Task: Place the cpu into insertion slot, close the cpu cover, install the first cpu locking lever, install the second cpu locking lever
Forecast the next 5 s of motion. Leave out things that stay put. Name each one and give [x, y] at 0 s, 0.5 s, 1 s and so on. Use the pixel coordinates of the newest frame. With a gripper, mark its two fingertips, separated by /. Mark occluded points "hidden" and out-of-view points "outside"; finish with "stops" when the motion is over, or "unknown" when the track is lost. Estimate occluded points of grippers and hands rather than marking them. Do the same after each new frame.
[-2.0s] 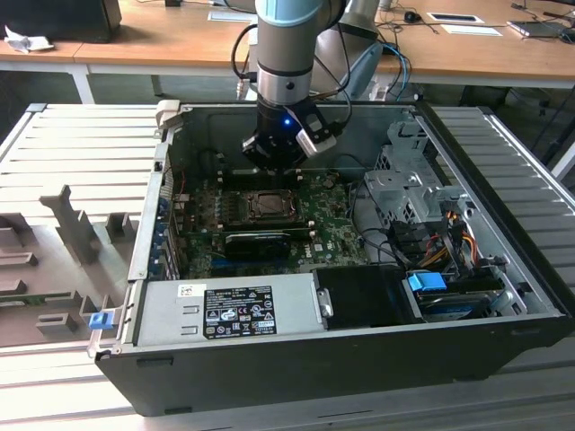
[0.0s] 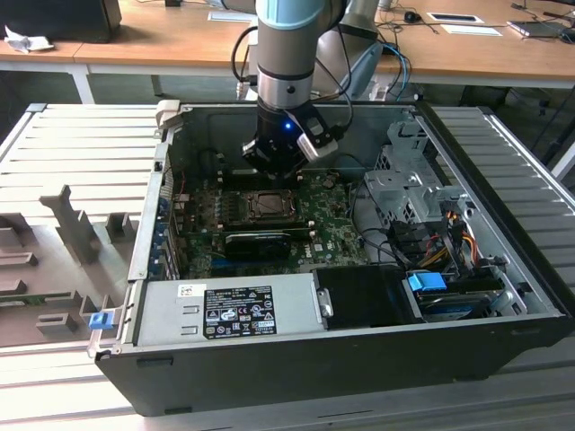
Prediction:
gripper: [279, 193]/[279, 193] [280, 194]/[279, 194] [280, 182]/[280, 182] [281, 178]/[280, 178] [281, 172]/[281, 172] [281, 167]/[281, 167] [283, 179]/[283, 179] [284, 189]/[284, 189] [282, 192]/[282, 192] [282, 200]/[282, 200] [281, 208]/[281, 208]

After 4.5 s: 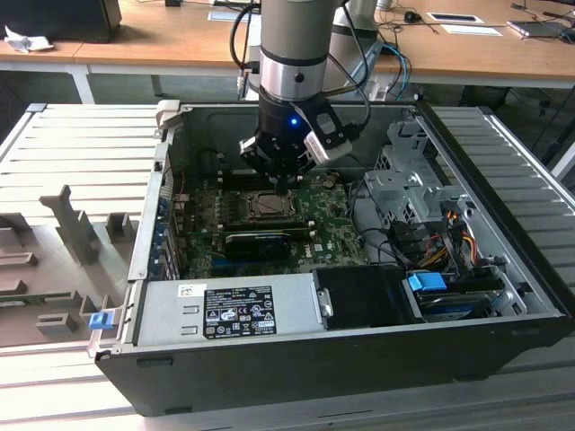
gripper: [282, 200]/[282, 200] [281, 208]/[281, 208] [281, 210]/[280, 210] [280, 215]/[280, 215] [272, 215]/[271, 215] [267, 216]/[266, 216] [261, 218]/[261, 219] [259, 222]/[258, 222] [255, 224]/[254, 224] stops

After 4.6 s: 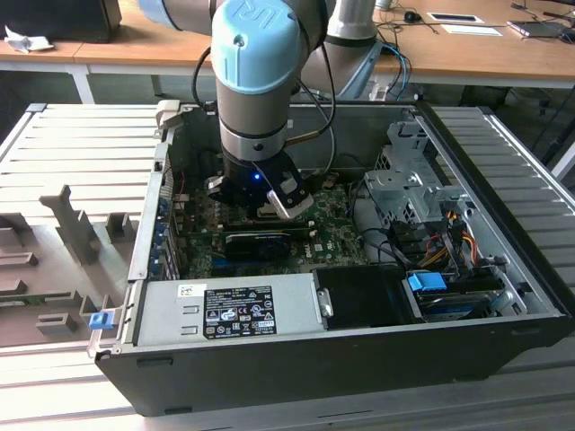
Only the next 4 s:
gripper: [254, 223]/[254, 223] [253, 225]/[252, 225] [250, 227]/[250, 227] [249, 227]/[249, 227] [248, 227]/[248, 227] [248, 227]/[247, 227] [247, 226]/[247, 226] [247, 219]/[246, 219] [246, 212]/[246, 212]

